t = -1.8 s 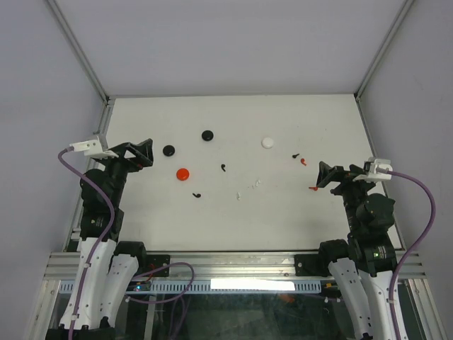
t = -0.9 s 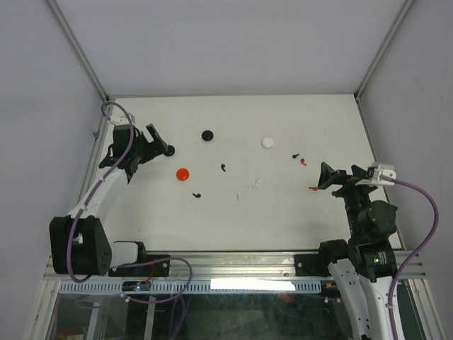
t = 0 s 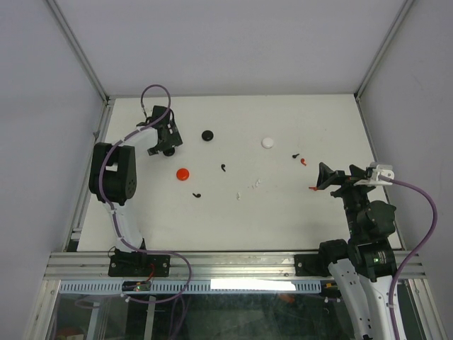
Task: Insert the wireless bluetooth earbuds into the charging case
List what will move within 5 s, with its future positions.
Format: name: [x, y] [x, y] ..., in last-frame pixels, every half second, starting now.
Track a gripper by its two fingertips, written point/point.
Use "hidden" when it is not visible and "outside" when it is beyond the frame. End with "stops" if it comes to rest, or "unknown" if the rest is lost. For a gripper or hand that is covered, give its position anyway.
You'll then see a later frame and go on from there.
black round charging case: [168, 150] [168, 150] [175, 154] hidden hidden hidden hidden [243, 172] [244, 169] [245, 173] [243, 179]
robot's left gripper: [159, 153]/[177, 146] [164, 153]/[176, 149] [170, 156]/[181, 153] [186, 149]/[198, 149] [205, 145]/[217, 151] [228, 159]/[237, 169] [240, 165]/[247, 177] [240, 163]/[248, 175] [231, 166]/[244, 184] [232, 170]/[239, 188] [244, 177]/[246, 190]
robot's right gripper: [321, 162]/[350, 164] [321, 162]/[350, 164] [319, 162]/[347, 164] [299, 159]/[324, 156] [281, 157]/[301, 153] [263, 158]/[278, 156] [243, 168]/[252, 165] [242, 168]/[243, 167] [246, 169]/[248, 167] [247, 173]/[249, 170] [245, 181]/[246, 179]

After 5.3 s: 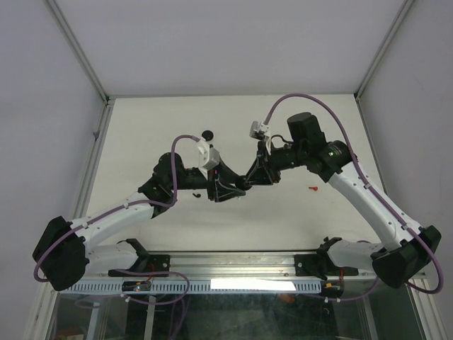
black round charging case: [242, 183] [243, 183] [240, 182] [232, 184] [226, 180] [222, 177] [217, 175] stops
robot's left gripper: [245, 181]/[246, 192] [245, 184]/[246, 190] [239, 185]/[239, 191] [234, 184]/[235, 190] [226, 181]/[229, 186] [221, 179]/[224, 183] stops
robot's right gripper: [245, 182]/[245, 179] [244, 183]/[245, 180] [245, 178]/[246, 170] [245, 175]/[252, 162] [262, 159]/[280, 152] [286, 152]/[305, 153] [283, 146]/[299, 147] [282, 149]/[297, 151] [285, 156]/[298, 158] [288, 157]/[297, 158] [291, 158]/[299, 158]

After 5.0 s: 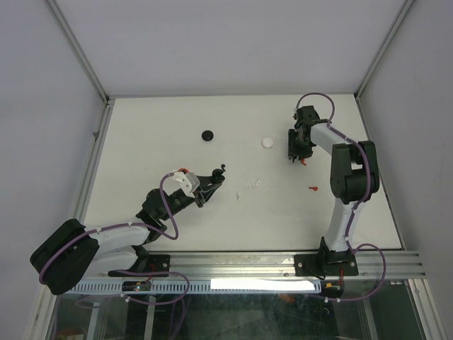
black earbud: [293, 159] [293, 159] [291, 159] [277, 159] [261, 154] [245, 162] [233, 172] [226, 174] hidden hidden hidden
robot's left gripper: [218, 178]/[221, 182] [219, 179]/[222, 183] [220, 181]/[223, 185] [219, 177]/[223, 182] [221, 173]/[224, 178] [224, 173]/[227, 179] stops
robot's right gripper: [291, 158]/[299, 158] [293, 156]/[298, 156] [292, 157]/[295, 157] [276, 151]/[278, 151] [259, 146]/[262, 145] [243, 155]/[245, 153] [231, 168]/[232, 165] [226, 171]/[228, 168] stops

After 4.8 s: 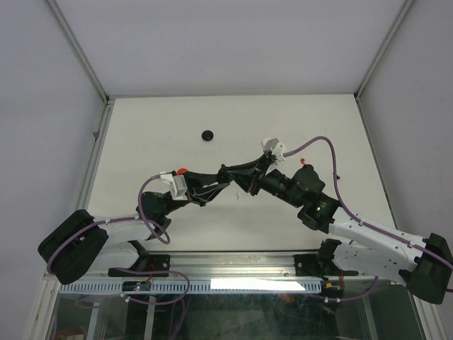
black round charging case: [224, 175] [224, 173] [224, 171] [220, 178] [217, 184] stops
black earbud: [336, 176] [336, 176] [336, 176] hidden hidden [336, 176] [336, 176] [336, 175] [331, 173] [325, 171] [320, 169]
robot's left gripper: [227, 175]/[229, 181] [227, 174]/[229, 180] [225, 172]/[228, 178] [221, 179]/[224, 184] [218, 185]/[221, 190] stops
robot's right gripper: [226, 171]/[228, 168] [226, 171]/[228, 169] [225, 173]/[230, 167] [225, 165]/[239, 156] [266, 160]/[282, 158] [313, 158]/[329, 166] [331, 166]/[343, 176] [331, 171]/[340, 178] [328, 166]/[336, 172] [322, 165]/[330, 169] [316, 163]/[323, 166]

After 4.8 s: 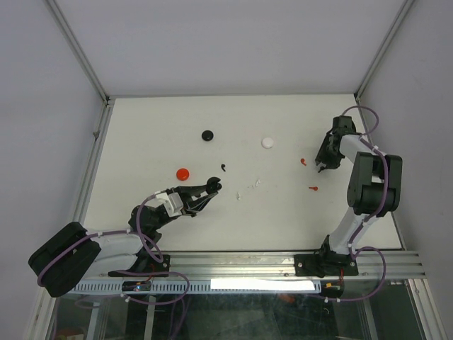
black round charging case: [214, 184] [214, 184] [214, 184] [214, 185] [214, 186] [215, 186] [216, 183] [221, 179] [224, 176] stops
black earbud: [321, 169] [319, 169] [319, 169] [316, 169] [313, 169] [306, 167] [289, 157] [266, 155] [245, 163] hidden hidden
robot's left gripper: [215, 185]/[217, 191] [214, 185]/[217, 191] [215, 186]/[217, 191] [215, 187]/[218, 192] [215, 187]/[218, 192] [215, 187]/[217, 192] [217, 185]/[220, 190] [221, 181]/[224, 187] [226, 177]/[229, 183] stops
robot's right gripper: [318, 164]/[326, 167] [317, 164]/[324, 166] [316, 165]/[322, 167] [315, 166]/[320, 168] [315, 168]/[319, 169] [309, 167]/[311, 167] [288, 152]/[291, 152] [265, 145]/[268, 144] [244, 158]/[245, 156] [225, 171]/[227, 168] [223, 172]/[225, 170]

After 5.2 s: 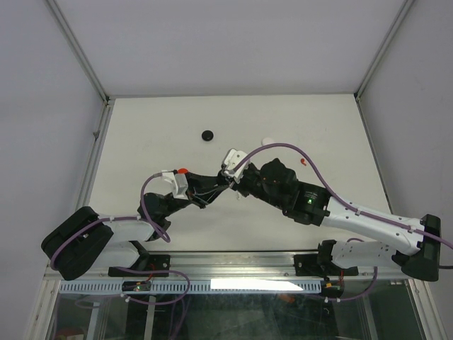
black round charging case: [225, 177] [225, 177] [225, 179] [226, 182] [229, 188] [230, 188] [230, 188] [230, 184] [232, 209] [232, 216] [230, 217]
robot's left gripper: [226, 178]/[229, 184] [226, 178]/[228, 183] [227, 179]/[229, 184] [227, 184]/[229, 189] [231, 190]/[232, 195] [231, 190]/[232, 195] [230, 187]/[232, 192] [230, 183]/[232, 187] [233, 212]/[236, 213] [230, 220]/[236, 220] [215, 212]/[230, 211]
robot's right gripper: [223, 173]/[225, 170] [221, 177]/[222, 174] [219, 180]/[224, 172] [225, 177]/[234, 162] [226, 189]/[230, 173] [228, 196]/[229, 180] [230, 197]/[230, 182] [240, 187]/[248, 171] [253, 179]/[268, 169] [255, 184]/[271, 176] [258, 184]/[274, 176]

